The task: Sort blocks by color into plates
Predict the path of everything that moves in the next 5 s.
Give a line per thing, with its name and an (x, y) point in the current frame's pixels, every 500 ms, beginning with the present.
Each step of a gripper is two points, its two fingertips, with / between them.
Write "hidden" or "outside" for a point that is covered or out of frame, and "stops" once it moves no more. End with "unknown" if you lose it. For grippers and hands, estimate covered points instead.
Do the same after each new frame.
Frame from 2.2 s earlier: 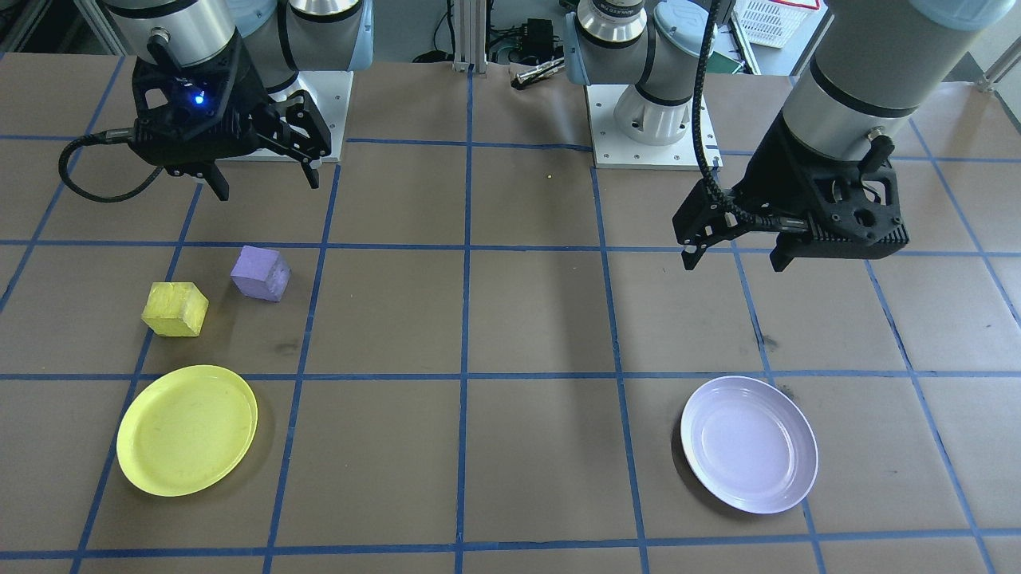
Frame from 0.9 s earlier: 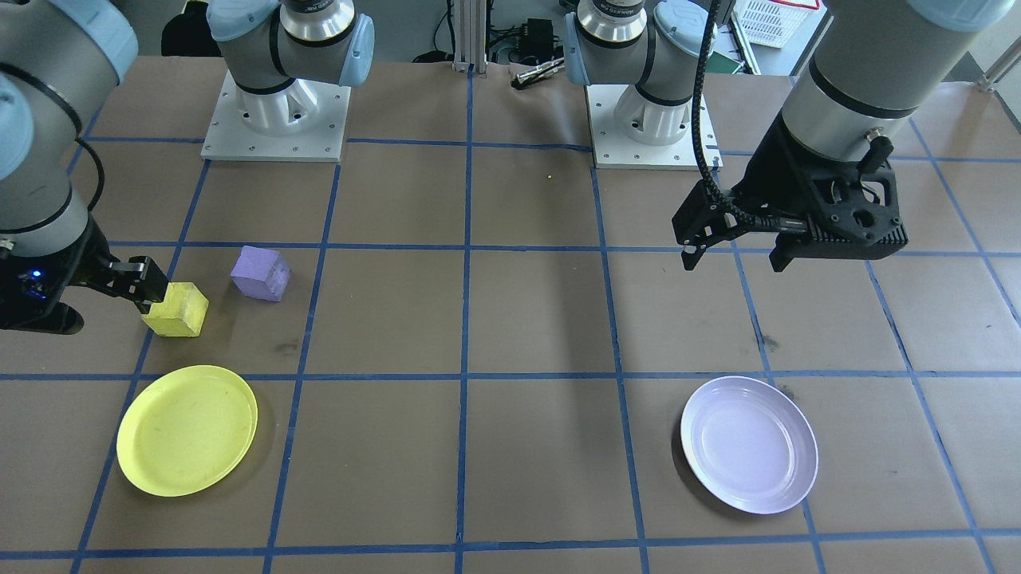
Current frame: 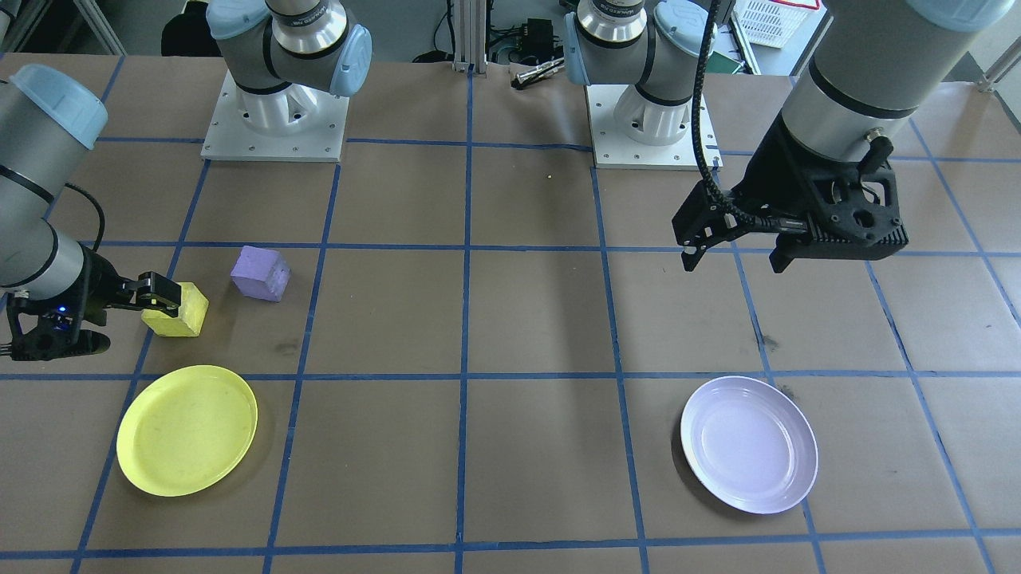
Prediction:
yellow block: (176, 309) (176, 309) (175, 310) (157, 327) (139, 344) (136, 369) (170, 412) (191, 419) (207, 419) stops
left gripper: (172, 314)/(180, 295) (188, 312)/(188, 296) (202, 311)/(194, 297) (180, 325)/(176, 309) (159, 339)/(158, 322) (156, 359)/(157, 341) (199, 391)/(197, 375) (220, 363)/(218, 350) (236, 325)/(235, 314) (255, 308)/(252, 296) (274, 291)/(269, 278)

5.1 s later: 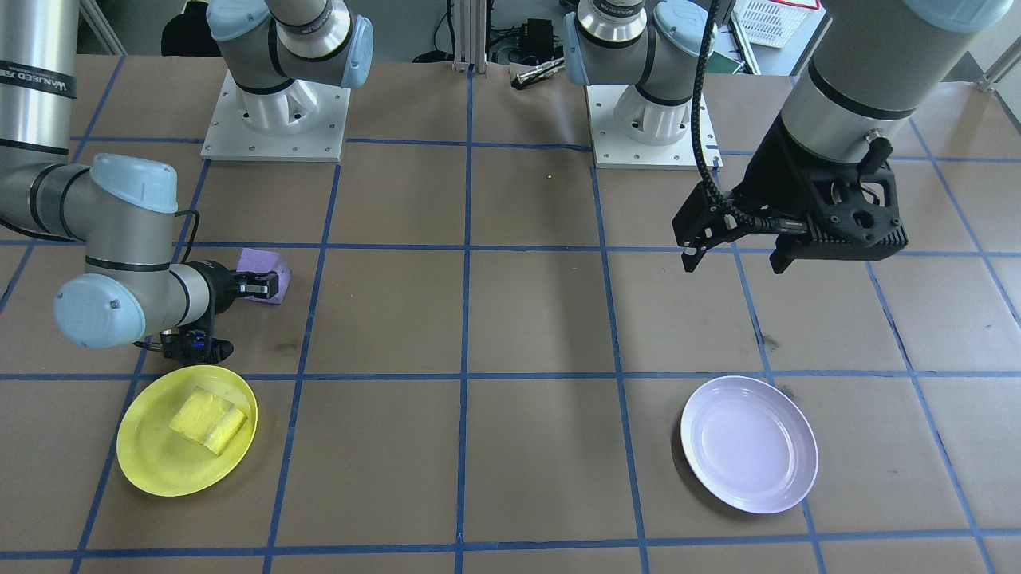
purple block: (262, 276) (341, 283) (420, 291) (487, 300) (520, 310) (552, 320) stops
left gripper: (276, 289)/(271, 276) (356, 292)/(356, 278) (437, 294)/(440, 279) (502, 300)/(511, 283) (530, 313)/(548, 292) (549, 325)/(576, 299) (452, 312)/(474, 287) (355, 300)/(371, 275) (267, 288)/(279, 264) (262, 278)/(274, 252) (259, 274)/(272, 247)
right gripper: (689, 271)/(779, 271) (689, 271)/(779, 272) (689, 271)/(779, 272) (689, 271)/(778, 272) (688, 270)/(778, 272) (686, 271)/(773, 272) (653, 289)/(718, 293) (621, 308)/(663, 314) (588, 325)/(610, 334) (549, 328)/(585, 340) (535, 328)/(576, 340)

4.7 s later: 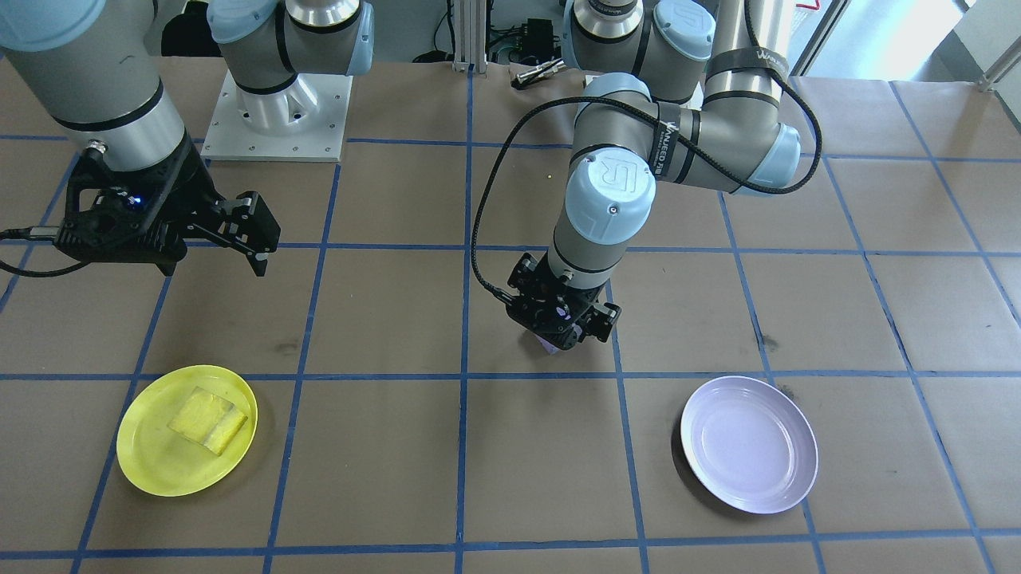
purple block: (557, 322) (557, 323) (557, 325) (556, 325) (555, 324) (555, 324) (555, 324) (567, 325) (611, 336) (700, 361) (814, 397)
right gripper: (534, 328)/(576, 343) (536, 327)/(576, 339) (537, 326)/(576, 335) (537, 324)/(575, 332) (536, 322)/(574, 330) (536, 323)/(574, 331) (536, 324)/(574, 332) (549, 325)/(585, 333) (593, 328)/(628, 341) (685, 348)/(712, 356) (807, 389)/(813, 373)

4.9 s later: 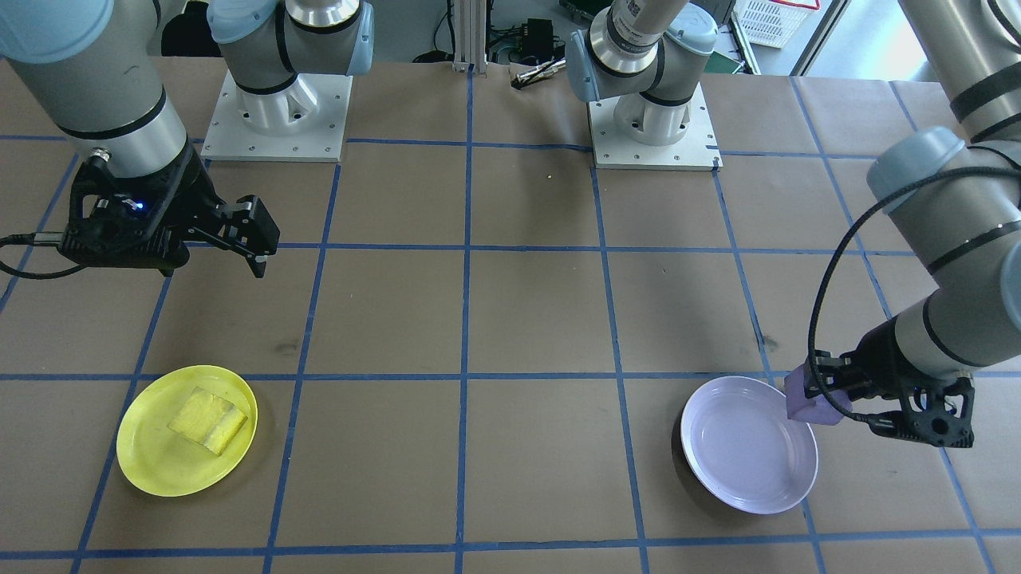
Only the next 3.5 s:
purple block: (815, 395) (802, 408) (783, 420) (759, 429) stops
right gripper: (809, 387)/(815, 371) (797, 403)/(801, 388) (780, 416)/(783, 402) (757, 428)/(762, 412) (737, 403)/(739, 385) (717, 378)/(717, 358) (696, 348)/(698, 327) (662, 244)/(729, 243)

